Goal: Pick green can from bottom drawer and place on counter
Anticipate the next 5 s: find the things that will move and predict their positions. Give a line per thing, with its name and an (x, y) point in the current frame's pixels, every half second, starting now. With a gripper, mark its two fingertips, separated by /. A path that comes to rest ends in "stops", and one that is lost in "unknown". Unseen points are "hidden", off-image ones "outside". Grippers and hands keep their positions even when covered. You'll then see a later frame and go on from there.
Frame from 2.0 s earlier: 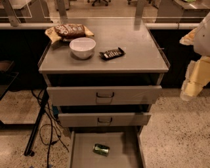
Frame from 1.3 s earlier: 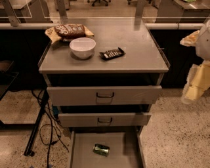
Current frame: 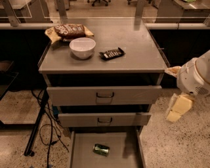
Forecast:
robot gripper: (165, 71)/(169, 121) (155, 82)/(157, 130) (149, 92)/(148, 138) (145, 100)/(142, 145) (142, 104)/(137, 148) (139, 112)/(134, 154) (139, 119)/(134, 158) (136, 127)/(130, 163) (134, 127)/(128, 163) (127, 128)/(122, 164) (121, 131)/(116, 165)

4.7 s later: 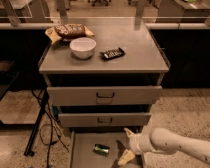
robot gripper: (125, 129)/(119, 164) (120, 132)/(114, 165) (115, 134)/(109, 166) (112, 136)/(104, 166) (111, 137)/(103, 166) (110, 137)/(101, 165) (108, 137)/(99, 164) (106, 138)/(98, 164) (104, 141)/(98, 160) (102, 144)/(98, 155) (101, 144)/(98, 155)

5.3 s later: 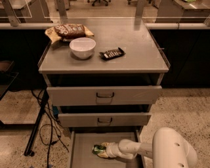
green can: (100, 150) (100, 152) (100, 157) (103, 156) (109, 149) (109, 151) (109, 148) (112, 144) (121, 167) (86, 154) (81, 149)
robot gripper: (101, 144)/(98, 155) (101, 146)/(98, 156) (102, 150)/(98, 161) (104, 150)/(101, 162) (111, 144)/(108, 155) (109, 146)/(107, 155) (108, 144)/(107, 152) (110, 127)/(109, 133) (113, 113)/(113, 115) stops

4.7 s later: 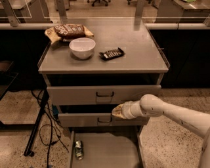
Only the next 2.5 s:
green can: (79, 150) (82, 148) stops
robot gripper: (112, 112)/(112, 114) (112, 111)/(112, 114) (114, 108)/(113, 123) (116, 105)/(114, 132) (119, 104)/(115, 136) (121, 112)/(119, 147)

